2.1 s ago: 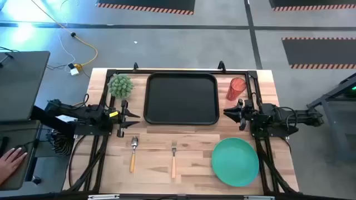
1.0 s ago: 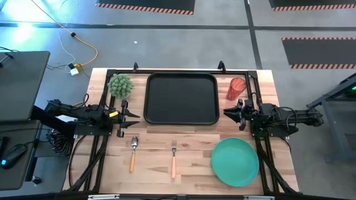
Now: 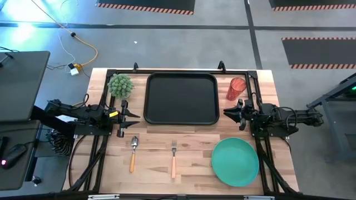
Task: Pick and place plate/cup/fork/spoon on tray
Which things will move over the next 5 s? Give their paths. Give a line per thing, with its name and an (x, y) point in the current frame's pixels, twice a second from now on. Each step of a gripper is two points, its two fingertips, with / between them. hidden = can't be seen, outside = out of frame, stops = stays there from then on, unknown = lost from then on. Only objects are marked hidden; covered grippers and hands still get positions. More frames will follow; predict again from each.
robot's left gripper: (140, 118)/(140, 122) (140, 118)/(140, 122) (140, 117)/(139, 121) (139, 114)/(138, 118) (134, 105)/(133, 108) (132, 101)/(132, 104) (131, 101)/(131, 104) (132, 101)/(131, 104) (131, 99)/(131, 102) (131, 98)/(131, 101) (136, 102)/(136, 105)
robot's right gripper: (224, 113)/(224, 111) (224, 113)/(224, 111) (224, 113)/(224, 111) (224, 112)/(224, 110) (226, 106)/(225, 104) (237, 90)/(237, 89) (254, 75)/(256, 72) (249, 72)/(254, 69) (244, 82)/(250, 82) (235, 88)/(241, 87) (229, 89)/(235, 86)

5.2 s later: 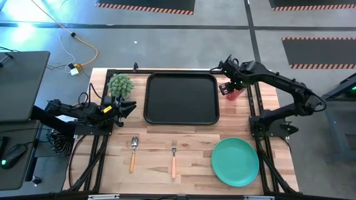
red translucent cup: (236, 89) (236, 89) (237, 89) (237, 88) (235, 79) (231, 61) (222, 52) (215, 62) (212, 72) (211, 78) (210, 81)
robot's right gripper: (228, 89)/(234, 87) (228, 90)/(233, 88) (231, 88)/(231, 88) (230, 89)/(230, 89) (228, 78)/(228, 78) (231, 61)/(231, 61) (223, 52)/(223, 52) (213, 64)/(213, 64) (209, 73)/(209, 73) (208, 77)/(208, 77) (204, 81)/(204, 81)

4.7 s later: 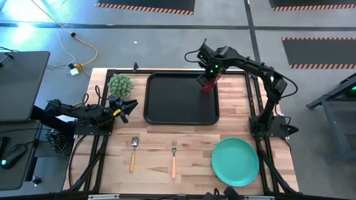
robot's left gripper: (137, 101)/(138, 103) (137, 101)/(138, 103) (137, 101)/(138, 103) (137, 101)/(138, 103) (137, 101)/(138, 103) (137, 101)/(138, 104) (133, 99)/(133, 101) (129, 95)/(129, 98) (133, 109)/(135, 110) (130, 118)/(132, 119) (126, 129)/(129, 129)
robot's right gripper: (206, 79)/(206, 79) (204, 81)/(204, 81) (203, 82)/(204, 82) (202, 83)/(204, 81) (200, 77)/(202, 74) (196, 77)/(199, 74) (191, 86)/(194, 83) (189, 84)/(192, 81) stops

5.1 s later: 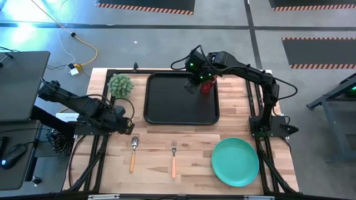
robot's left gripper: (122, 130)/(126, 131) (115, 137)/(121, 138) (119, 146)/(125, 146) (127, 151)/(133, 151) (129, 153)/(135, 153) (129, 156)/(134, 156) (131, 157)/(136, 157) (133, 157)/(134, 157) (136, 156)/(137, 156) (143, 137)/(144, 137) (145, 113)/(146, 113)

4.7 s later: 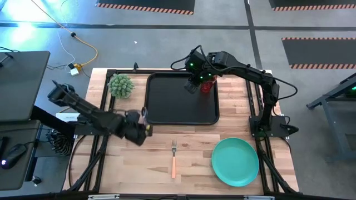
spoon with orange handle: hidden hidden (151, 92) (153, 90) (155, 95) (154, 98) stops
robot's left gripper: (144, 128)/(145, 128) (146, 106)/(147, 106) (149, 92)/(150, 92) (153, 92)/(154, 92) (154, 98)/(155, 98) (153, 101)/(154, 101) (153, 101)/(155, 102) (152, 102)/(156, 102) (152, 102)/(156, 103) (152, 101)/(156, 102) (153, 95)/(156, 96)

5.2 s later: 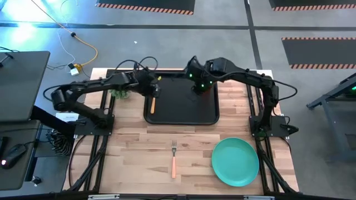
robot's left gripper: (153, 93)/(156, 94) (153, 92)/(156, 93) (154, 93)/(157, 95) (155, 94)/(157, 96) (156, 98)/(159, 100) (158, 109)/(160, 112) (159, 112)/(161, 115) (159, 112)/(161, 115) (159, 115)/(160, 119) stops
robot's right gripper: (194, 94)/(197, 91) (198, 114)/(201, 111) (201, 134)/(204, 131) (210, 155)/(214, 152) (220, 170)/(224, 167) (220, 174)/(224, 171) (218, 177)/(222, 173) (216, 179)/(219, 175) (214, 178)/(217, 175) (216, 179)/(219, 175) (217, 179)/(220, 176)

